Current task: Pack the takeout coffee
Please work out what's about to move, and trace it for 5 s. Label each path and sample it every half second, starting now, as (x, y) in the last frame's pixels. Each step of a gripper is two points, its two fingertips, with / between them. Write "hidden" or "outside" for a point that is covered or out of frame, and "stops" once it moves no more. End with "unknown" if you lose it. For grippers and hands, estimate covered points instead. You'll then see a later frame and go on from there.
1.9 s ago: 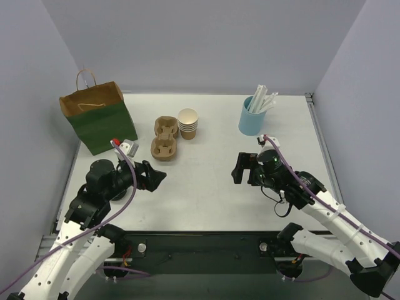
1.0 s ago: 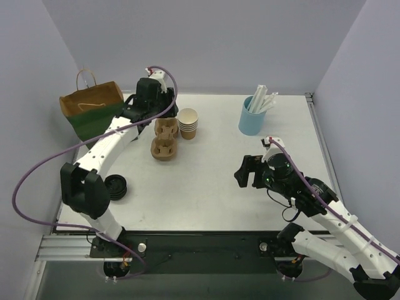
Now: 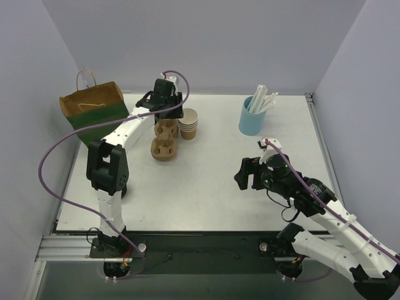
brown paper cup: (188, 122) (189, 122) (194, 118) (197, 125) (199, 123) (199, 122) (198, 122) (197, 117) (206, 139) (210, 179) (212, 181)
stack of paper cups: (188, 125) (189, 125) (194, 122) (197, 129) stops
robot's left gripper: (174, 114)/(183, 114) (180, 113)/(181, 113) (185, 110)/(185, 110) (187, 116)/(188, 115) (189, 115)/(189, 115) (190, 112)/(190, 112) (188, 112)/(188, 112) (187, 104)/(187, 104) (192, 117)/(192, 117) (200, 174)/(200, 174) (203, 172)/(205, 173)
robot's right gripper: (236, 177)/(253, 174) (237, 177)/(253, 174) (237, 177)/(253, 174) (234, 171)/(251, 168) (229, 163)/(246, 161) (230, 164)/(247, 162) (226, 156)/(243, 156) (221, 142)/(236, 143) (236, 155)/(251, 154) (248, 173)/(262, 171) (249, 176)/(263, 174)

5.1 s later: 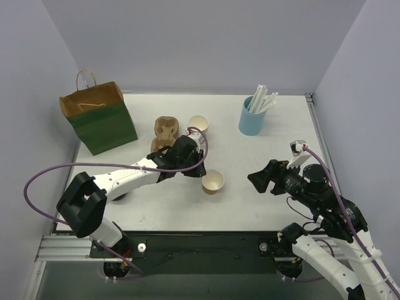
black cup lid: hidden (114, 185) (114, 185) (114, 185) (114, 185) (112, 185) (118, 173) (162, 154) (182, 160) (187, 164) (190, 166)
robot's left gripper: (201, 172)/(206, 173) (145, 154)/(157, 151) (112, 180)/(123, 176) (115, 181)/(126, 177) (118, 182)/(127, 180) (119, 182)/(122, 181) (120, 173)/(123, 172) (168, 153)/(170, 153) (184, 157)/(184, 156) (187, 161)/(186, 160) (189, 164)/(188, 163)
robot's right gripper: (249, 176)/(263, 174) (249, 177)/(263, 175) (248, 179)/(262, 178) (247, 179)/(261, 178) (246, 179)/(260, 178) (246, 180)/(260, 178) (246, 180)/(260, 178) (227, 166)/(237, 163) (205, 160)/(210, 155) (203, 163)/(208, 154) (197, 163)/(200, 155)

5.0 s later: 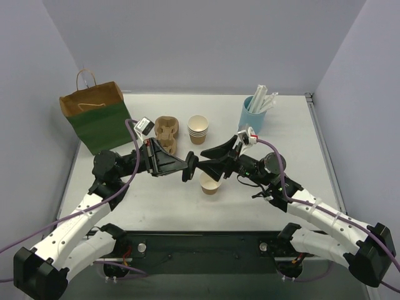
black cup lid: (190, 166) (193, 165) (207, 164) (217, 175) (215, 176) (211, 179) stops
robot's left gripper: (189, 164)/(188, 163) (191, 165)/(188, 163) (180, 156)/(188, 156) (151, 162)/(171, 165) (145, 166)/(166, 171) (143, 165)/(164, 169) (143, 165)/(164, 169) (143, 165)/(164, 169) (143, 165)/(164, 169) (143, 165)/(164, 169) (163, 169)/(179, 171)
robot's right gripper: (197, 163)/(200, 155) (197, 159)/(197, 159) (220, 159)/(220, 158) (228, 174)/(228, 174) (223, 172)/(223, 172) (220, 176)/(220, 176) (219, 175)/(219, 175) (219, 174)/(219, 174) (218, 174)/(218, 174) (216, 173)/(220, 172) (212, 170)/(226, 167)

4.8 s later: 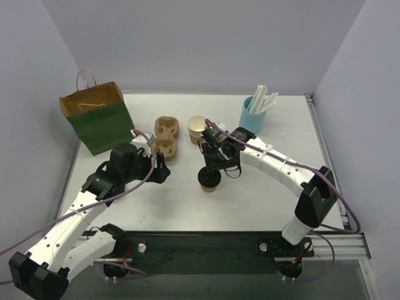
robot's left gripper: (151, 168)/(170, 172) (179, 173)/(191, 173) (187, 173)/(198, 173) (189, 177)/(199, 177) (183, 173)/(195, 172) (191, 172)/(201, 171) (194, 171)/(203, 171) stops
robot's right gripper: (213, 170)/(223, 168) (215, 168)/(225, 167) (211, 172)/(220, 170) (212, 175)/(216, 174) (211, 175)/(215, 175) (209, 176)/(214, 176) (213, 169)/(220, 169) (220, 173)/(224, 174) (218, 176)/(221, 177) stops

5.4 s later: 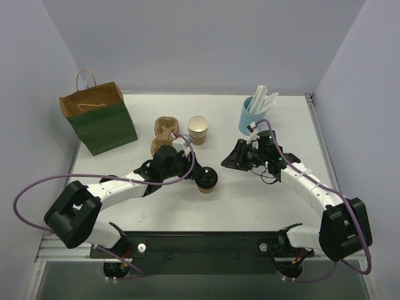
brown paper cup: (206, 180) (208, 179) (208, 179) (208, 180) (208, 180) (208, 180) (208, 180) (208, 180) (211, 178) (250, 173) (281, 169)
black cup lid: (206, 177) (208, 176) (208, 176) (208, 177) (208, 177) (208, 177) (208, 177) (208, 177) (211, 175) (252, 169) (283, 165)
robot's left gripper: (197, 169)/(205, 171) (199, 168)/(207, 170) (199, 168)/(207, 170) (199, 169)/(207, 171) (197, 168)/(207, 169) (175, 149)/(192, 150) (134, 167)/(156, 166) (132, 168)/(154, 167) stops
robot's right gripper: (222, 164)/(225, 165) (219, 168)/(222, 170) (219, 171)/(221, 172) (220, 172)/(221, 173) (221, 162)/(227, 164) (210, 171)/(226, 168) (200, 176)/(219, 169) (201, 180)/(217, 173) (204, 177)/(218, 172) (248, 163)/(263, 165) (274, 160)/(292, 168)

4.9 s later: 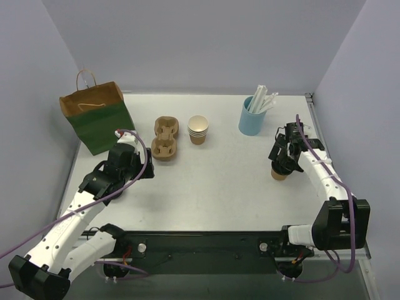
green paper bag: (99, 118) (99, 118) (99, 118) (99, 118) (99, 118) (105, 116) (94, 109) (111, 105) (158, 127) (202, 147) (214, 158)
robot's left gripper: (130, 168)/(153, 167) (121, 160)/(144, 155) (64, 129)/(84, 114) (48, 126)/(66, 110) (54, 116)/(68, 106) (70, 108)/(71, 107) (62, 89)/(62, 89) (83, 82)/(83, 82) (166, 118)/(166, 118) (195, 128)/(195, 128) (202, 129)/(202, 129)
robot's right gripper: (275, 160)/(291, 167) (277, 151)/(297, 159) (242, 160)/(263, 160) (232, 168)/(253, 164) (228, 166)/(248, 161) (226, 163)/(246, 157) (227, 163)/(248, 158) (236, 162)/(258, 158) (260, 157)/(283, 157) (263, 158)/(287, 158) (259, 157)/(283, 157)

